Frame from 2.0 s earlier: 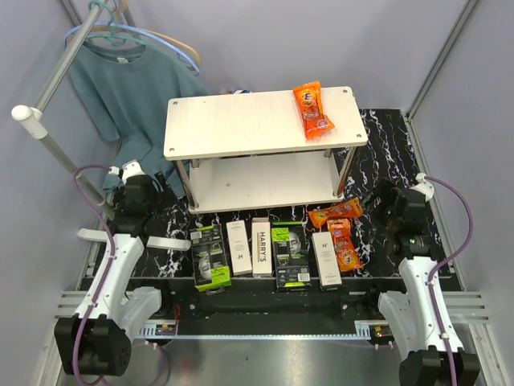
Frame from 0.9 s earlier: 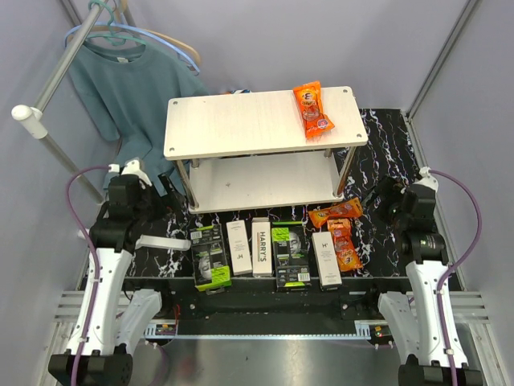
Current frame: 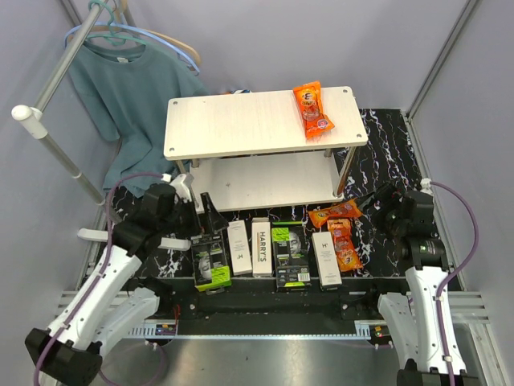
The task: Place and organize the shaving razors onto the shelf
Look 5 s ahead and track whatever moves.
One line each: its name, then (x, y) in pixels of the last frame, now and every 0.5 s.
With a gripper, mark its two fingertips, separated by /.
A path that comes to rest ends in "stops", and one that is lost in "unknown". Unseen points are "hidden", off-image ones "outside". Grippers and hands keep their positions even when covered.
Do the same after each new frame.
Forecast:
orange razor pack: (344, 245) (344, 245) (344, 245) (344, 245) (345, 246) (350, 240) (350, 228) (342, 229) (343, 230) (325, 227) (279, 212)
robot's left gripper: (205, 227)/(228, 223) (235, 245)/(259, 246) (245, 243)/(270, 246) (244, 243)/(270, 246) (244, 244)/(270, 246) (245, 244)/(270, 247) (273, 229)/(293, 231) (316, 223)/(334, 226) (334, 228)/(340, 229) (321, 229)/(323, 230) (265, 212)/(267, 213)
robot's right gripper: (356, 200)/(374, 219) (346, 212)/(362, 231) (345, 221)/(360, 240) (342, 224)/(354, 238) (342, 233)/(342, 233) (348, 223)/(348, 223) (349, 212)/(349, 212) (339, 211)/(339, 211) (339, 215)/(339, 215) (333, 200)/(347, 215) (300, 189)/(323, 195)

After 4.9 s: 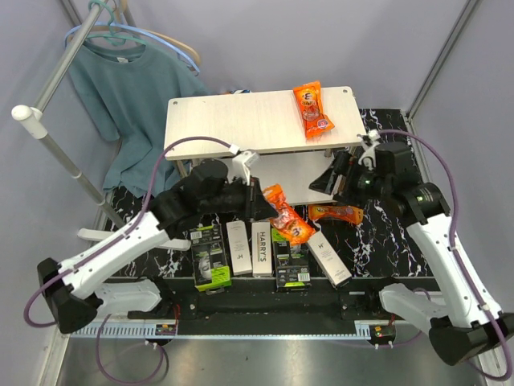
orange razor pack: (287, 215) (251, 200) (251, 207) (254, 218) (252, 220) (251, 219) (250, 193) (260, 115) (275, 92) (282, 100) (286, 103)
robot's left gripper: (276, 213)/(278, 214) (243, 198)/(245, 199) (241, 204)/(243, 206) (243, 214)/(244, 216) (245, 212)/(247, 214) (195, 190)/(224, 193) (165, 198)/(198, 194) (169, 205)/(201, 203) (173, 209)/(205, 208) (177, 214)/(208, 215) (177, 215)/(208, 216)
robot's right gripper: (312, 187)/(333, 196) (243, 222)/(273, 210) (251, 216)/(283, 203) (249, 228)/(276, 213) (257, 225)/(257, 225) (262, 227)/(262, 227) (251, 211)/(251, 211) (261, 111)/(261, 111) (277, 109)/(277, 109) (291, 108)/(291, 108) (293, 114)/(293, 114)

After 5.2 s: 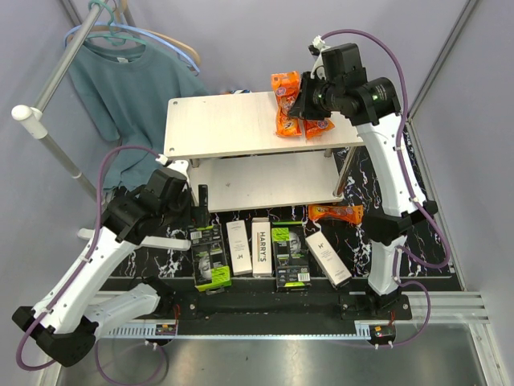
robot's left gripper: (177, 216)/(208, 217) (179, 216)/(209, 217) (180, 217)/(210, 218) (180, 218)/(211, 220) (181, 221)/(212, 222) (185, 221)/(215, 223) stops
robot's right gripper: (292, 114)/(294, 114) (289, 114)/(300, 115) (281, 106)/(309, 109) (286, 89)/(314, 91) (315, 104)/(345, 108) (344, 180)/(366, 194) (339, 196)/(357, 216) (333, 205)/(344, 228) (346, 200)/(345, 224) (346, 205)/(344, 225) (344, 217)/(344, 221)

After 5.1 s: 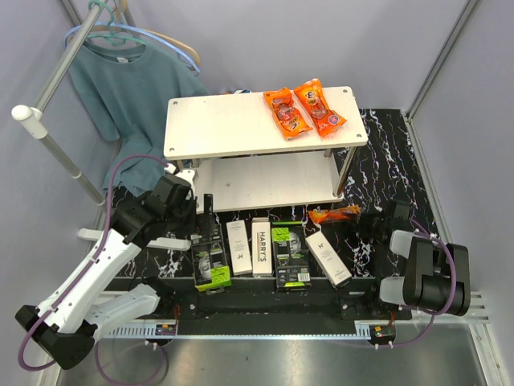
orange razor pack: (334, 214) (338, 216) (348, 207) (333, 213) (299, 221) (265, 230) (263, 229) (263, 228) (263, 231) (266, 228) (267, 228)
robot's left gripper: (184, 225)/(214, 226) (184, 225)/(213, 227) (195, 220)/(223, 224) (235, 221)/(251, 228) (253, 228)/(264, 237) (259, 232)/(260, 233) (260, 232)/(260, 232) (260, 231)/(260, 231) (260, 231)/(260, 231) (251, 226)/(265, 235) (194, 208)/(222, 209)
robot's right gripper: (344, 216)/(344, 217) (349, 215)/(349, 215) (356, 202)/(356, 202) (331, 208)/(331, 208) (266, 219)/(266, 219) (261, 219)/(261, 219) (259, 217)/(268, 218) (264, 230)/(275, 229) (266, 235)/(266, 235) (269, 234)/(269, 234) (271, 236)/(271, 236)

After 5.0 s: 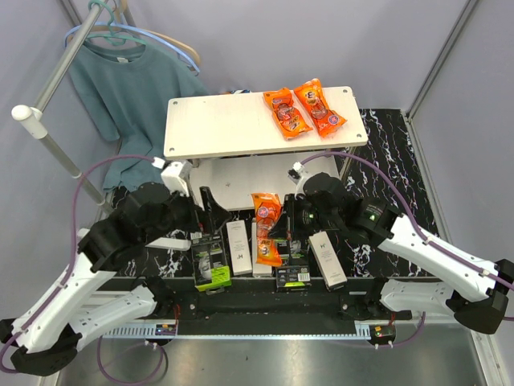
orange razor pack: (267, 229) (259, 211) (231, 131) (245, 117) (261, 105) (262, 108) (263, 113) (262, 119) stops
robot's left gripper: (204, 210)/(230, 213) (171, 210)/(203, 207) (172, 213)/(204, 210) (176, 217)/(207, 214) (179, 219)/(210, 216) (180, 219)/(211, 217) (180, 219)/(211, 217) (180, 219)/(210, 217) (180, 219)/(210, 217) (179, 219)/(210, 217) (187, 222)/(217, 221)
robot's right gripper: (270, 235)/(270, 235) (262, 218)/(262, 218) (236, 139)/(236, 139) (255, 117)/(255, 117) (264, 112)/(264, 112) (265, 118)/(265, 118) (268, 118)/(269, 119) (265, 117)/(270, 120) (263, 101)/(276, 107) (273, 78)/(287, 84) (282, 111)/(298, 117)

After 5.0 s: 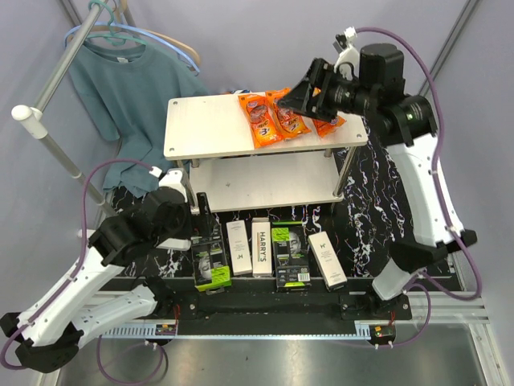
white razor box: (328, 260) (328, 260) (328, 260) (328, 260) (327, 261) (327, 261) (326, 258) (328, 244) (324, 221) (287, 197) (271, 197)
robot's left gripper: (185, 222)/(215, 221) (196, 221)/(226, 221) (199, 222)/(228, 222) (199, 222)/(228, 222) (200, 223)/(229, 223) (201, 223)/(230, 223) (201, 224)/(229, 224) (206, 224)/(234, 225) (227, 225)/(251, 226) (241, 222)/(264, 224) (254, 220)/(274, 223)
robot's right gripper: (279, 103)/(295, 110) (293, 205)/(313, 207) (310, 243)/(333, 253) (317, 252)/(344, 263) (316, 257)/(341, 267) (315, 259)/(340, 269) (317, 258)/(333, 264) (318, 247)/(335, 254) (318, 221)/(334, 229) (275, 198)/(294, 202) (258, 200)/(278, 203)

